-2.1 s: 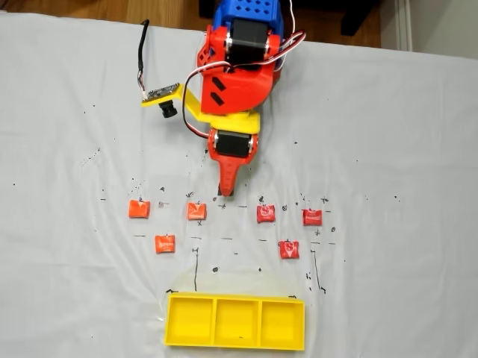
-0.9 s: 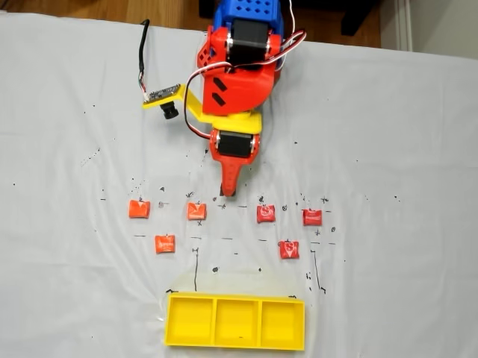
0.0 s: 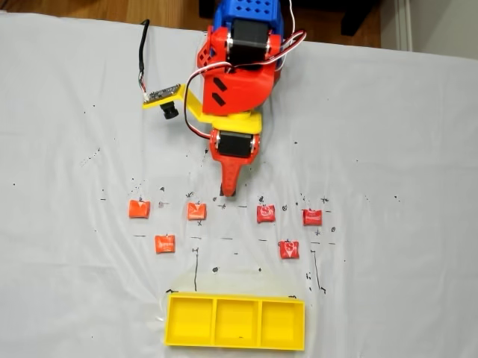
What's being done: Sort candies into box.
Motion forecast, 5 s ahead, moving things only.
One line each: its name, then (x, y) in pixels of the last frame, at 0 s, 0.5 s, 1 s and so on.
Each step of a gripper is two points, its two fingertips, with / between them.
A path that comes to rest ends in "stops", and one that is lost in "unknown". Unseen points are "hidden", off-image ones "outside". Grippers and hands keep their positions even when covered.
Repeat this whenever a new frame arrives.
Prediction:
gripper: (233, 189)/(233, 189) (233, 189)/(233, 189) (236, 188)/(236, 188) (239, 171)/(239, 171) (265, 180)/(265, 180) (327, 195)/(327, 195) (332, 205)/(360, 200) (331, 213)/(374, 206) (334, 221)/(394, 211) (340, 228)/(399, 216) (342, 235)/(395, 225)

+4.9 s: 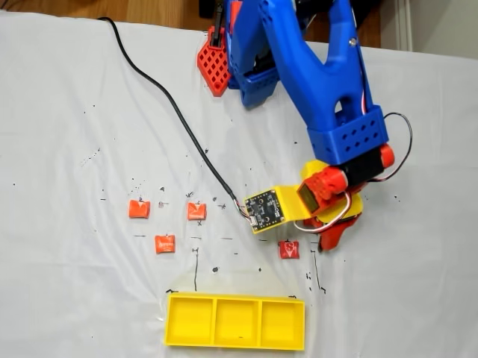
red wrapped candy: (312, 217) (312, 217) (318, 219) (301, 271) (288, 307) (284, 319) (279, 324) (272, 330) stops
gripper: (342, 236)/(395, 225) (341, 232)/(385, 222) (340, 234)/(354, 231) (321, 281)/(338, 278) (306, 336)/(323, 337) (307, 340)/(324, 341) (307, 342)/(346, 344) (308, 332)/(338, 333) (315, 284)/(315, 284) (316, 272)/(361, 266) (308, 264)/(353, 255)

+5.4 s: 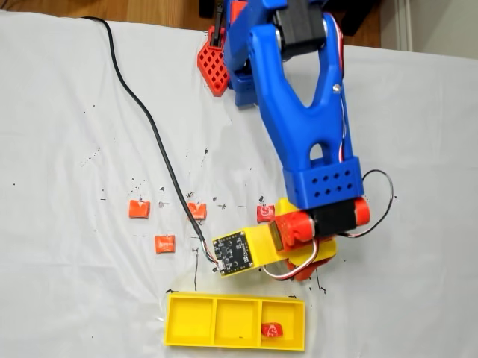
red wrapped candy: hidden hidden hidden (261, 317) hidden hidden hidden (238, 312) stops
gripper: (307, 267)/(355, 257) (305, 265)/(349, 257) (309, 267)/(325, 264) (281, 305)/(299, 304) (258, 343)/(277, 343) (254, 333)/(273, 333) (254, 336)/(294, 335) (265, 314)/(276, 313) (273, 234)/(273, 234) (275, 216)/(323, 204) (280, 223)/(334, 208)

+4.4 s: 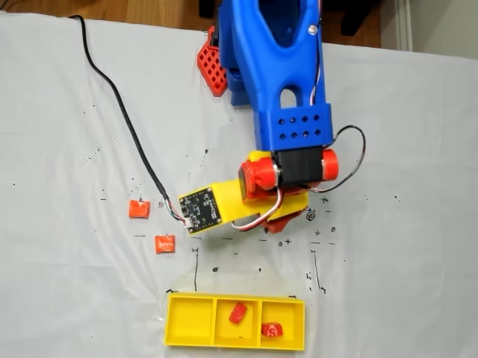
red wrapped candy: hidden hidden hidden hidden hidden (222, 251) (208, 269) (186, 300) hidden hidden hidden
gripper: (275, 215)/(318, 204) (279, 223)/(332, 209) (280, 226)/(333, 211) (282, 231)/(332, 218) (286, 232)/(299, 228) (256, 242)/(271, 240) (202, 285)/(217, 286) (192, 314)/(207, 316) (191, 333)/(205, 335) (200, 337)/(215, 338) (200, 336)/(259, 344)

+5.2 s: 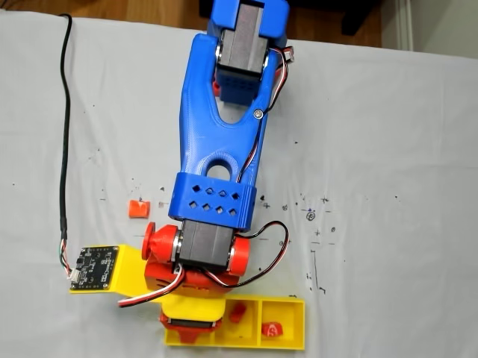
orange wrapped candy: hidden hidden hidden hidden hidden hidden hidden hidden (259, 289) (275, 295) hidden
gripper: (201, 330)/(243, 335) (207, 284)/(207, 284) (197, 226)/(209, 225) (198, 227)/(237, 224) (191, 222)/(240, 216) (195, 225)/(247, 219) (197, 232)/(228, 228) (196, 231)/(212, 229) (238, 267)/(256, 266) (302, 317)/(320, 315) (309, 348)/(327, 347)

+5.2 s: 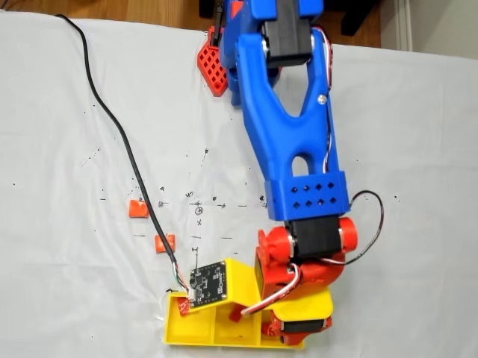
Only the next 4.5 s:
gripper: (306, 351)/(324, 351) (301, 336)/(364, 333) (285, 319)/(288, 319) (211, 261)/(211, 261) (152, 237)/(152, 237) (150, 251)/(191, 247) (161, 261)/(207, 254) (165, 265)/(212, 256) (167, 267)/(211, 258) (166, 272)/(180, 270)

